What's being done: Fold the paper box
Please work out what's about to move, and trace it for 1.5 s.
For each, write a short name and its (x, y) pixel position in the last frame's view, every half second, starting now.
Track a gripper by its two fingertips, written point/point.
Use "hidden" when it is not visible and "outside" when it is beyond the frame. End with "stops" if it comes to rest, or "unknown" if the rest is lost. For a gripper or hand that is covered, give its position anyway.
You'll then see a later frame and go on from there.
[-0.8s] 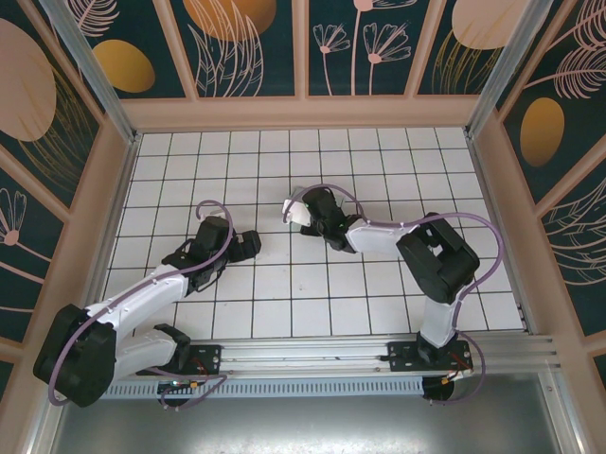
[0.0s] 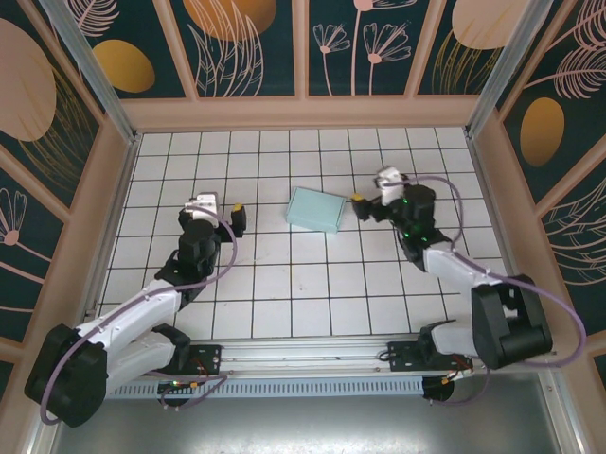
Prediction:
robot's left gripper: (199, 206)/(235, 205) (167, 220)/(202, 215) (156, 209)/(190, 202) (161, 206)/(195, 201)
robot's right gripper: (355, 194)/(385, 179) (417, 207)/(450, 214) (414, 208)/(445, 215) (412, 203)/(444, 209)

